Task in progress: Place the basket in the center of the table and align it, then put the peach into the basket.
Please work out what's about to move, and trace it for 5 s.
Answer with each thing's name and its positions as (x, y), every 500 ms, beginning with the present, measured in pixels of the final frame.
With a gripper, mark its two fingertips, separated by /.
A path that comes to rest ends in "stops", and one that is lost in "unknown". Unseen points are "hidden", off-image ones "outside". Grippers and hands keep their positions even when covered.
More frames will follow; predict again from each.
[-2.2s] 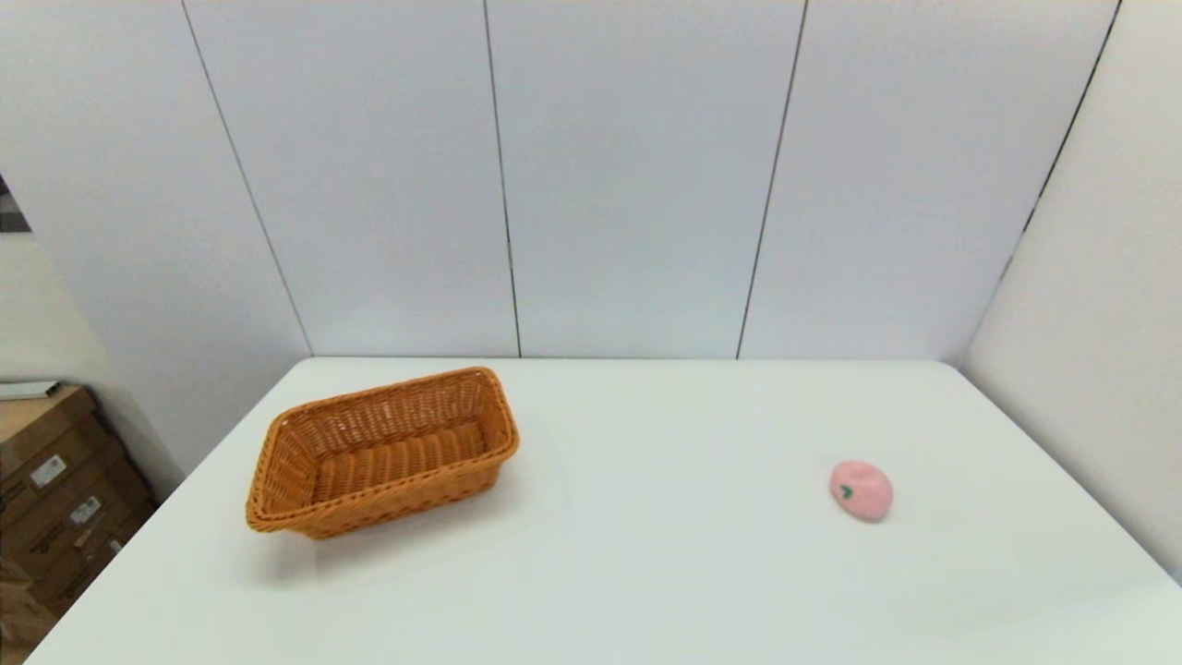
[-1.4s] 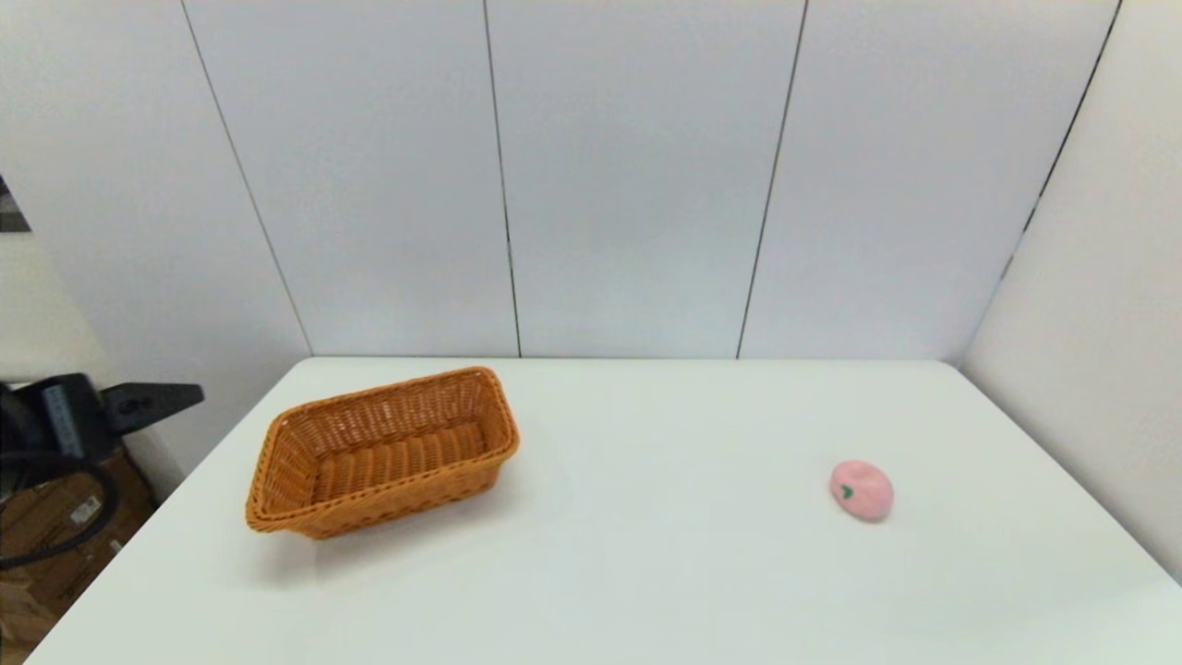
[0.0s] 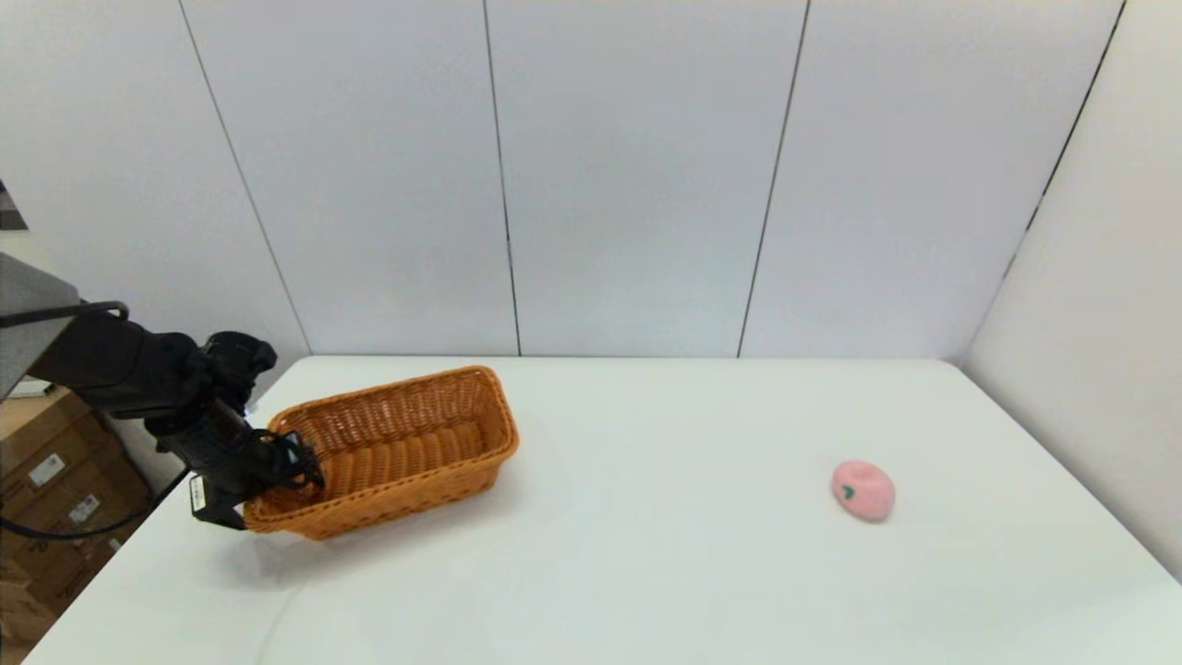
brown wicker basket: (384, 454) (391, 457) (399, 454) (436, 439) (557, 441) (606, 475) (608, 490) (608, 500) stops
robot's left gripper: (242, 523)/(319, 484) (291, 506)/(307, 497) (300, 496)/(313, 486) (319, 479)/(332, 469) (429, 464)/(442, 456) (496, 481)/(509, 475) (496, 500)/(508, 494) (479, 509)/(516, 494) (442, 452)/(502, 423) (232, 377)/(322, 346) (13, 442)/(144, 404)

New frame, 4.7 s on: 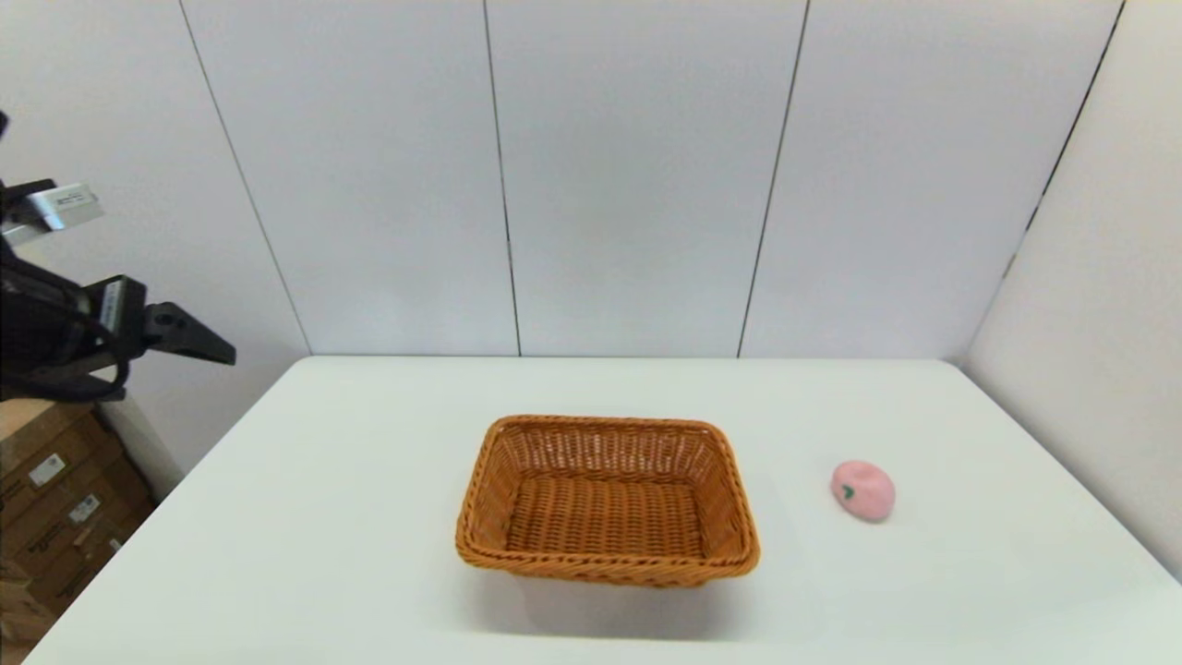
robot's left gripper: (127, 386)/(236, 352) outside/(58, 492) outside outside outside outside outside stops
robot's right gripper: outside outside outside outside outside outside outside outside (955, 457)/(1064, 468) (851, 449)/(939, 455) (827, 476)/(908, 481)

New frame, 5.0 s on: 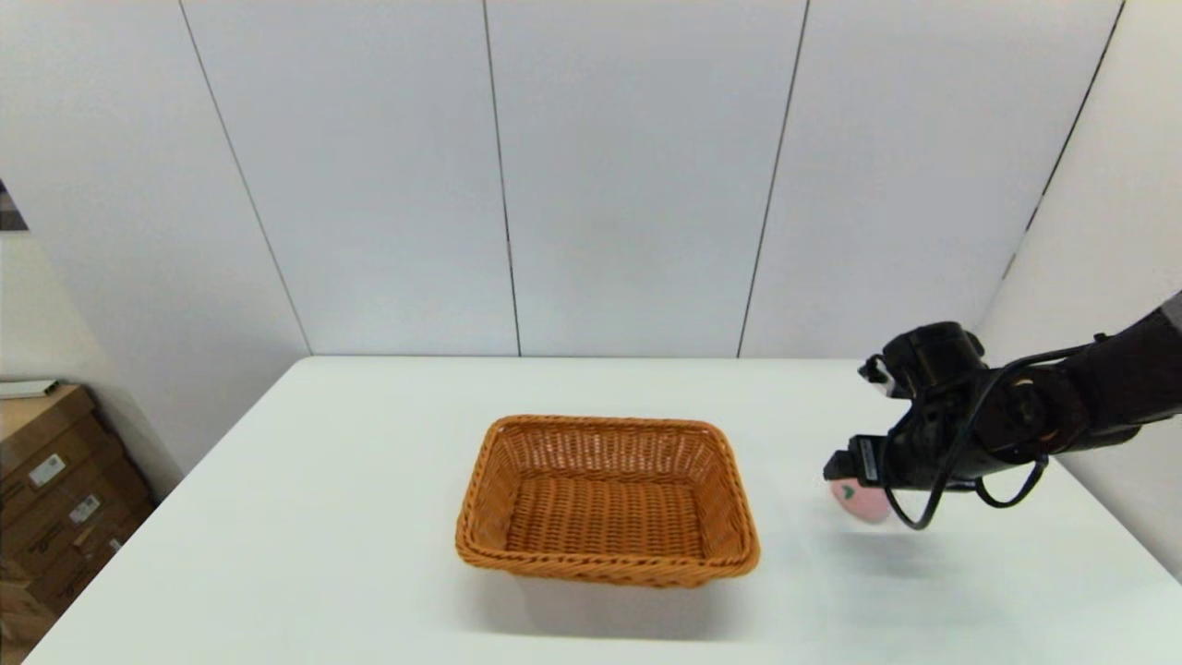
pink peach: (861, 490) (862, 490) (864, 490) (850, 458) (835, 427) (713, 433) (650, 464) (625, 503) (622, 514) stops
robot's right gripper: (827, 476)/(908, 481) (828, 478)/(886, 482) (854, 484)/(858, 485) (865, 456)/(869, 456) (819, 418)/(823, 419) (690, 421)/(694, 421) (632, 456)/(643, 455) (607, 463)/(658, 458) (690, 397)/(753, 406) (863, 355)/(931, 382) (937, 344)/(1016, 370)

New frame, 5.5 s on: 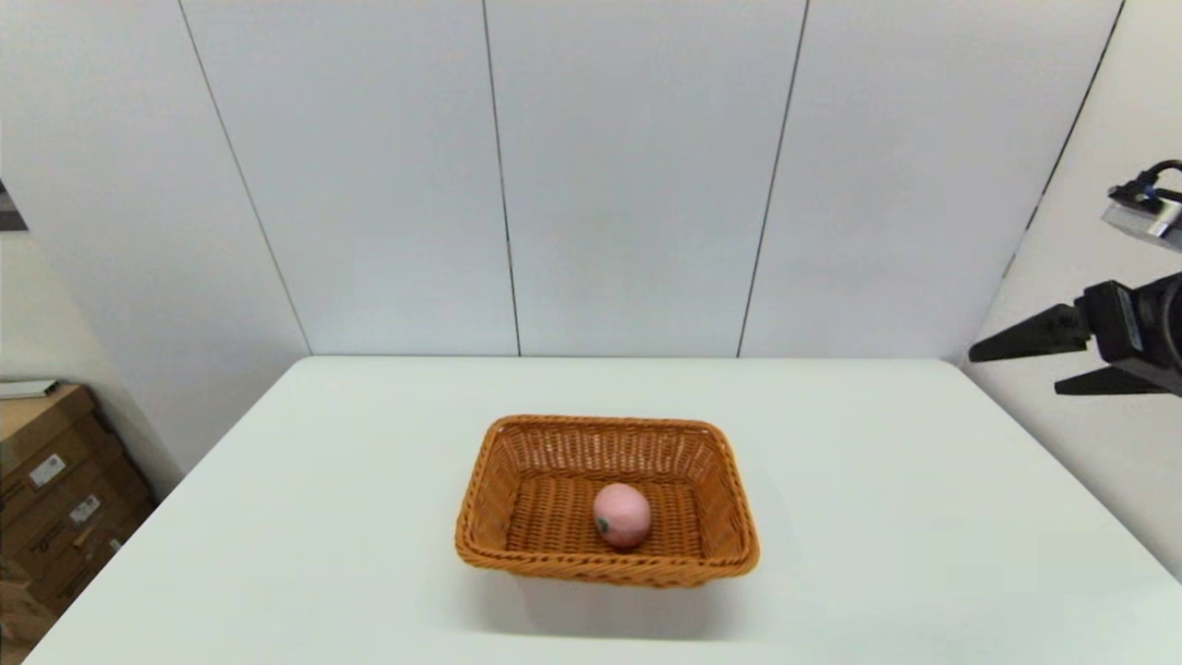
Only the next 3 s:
robot's right gripper: (983, 358)/(1063, 391) (1179, 572)/outside outside outside outside outside outside

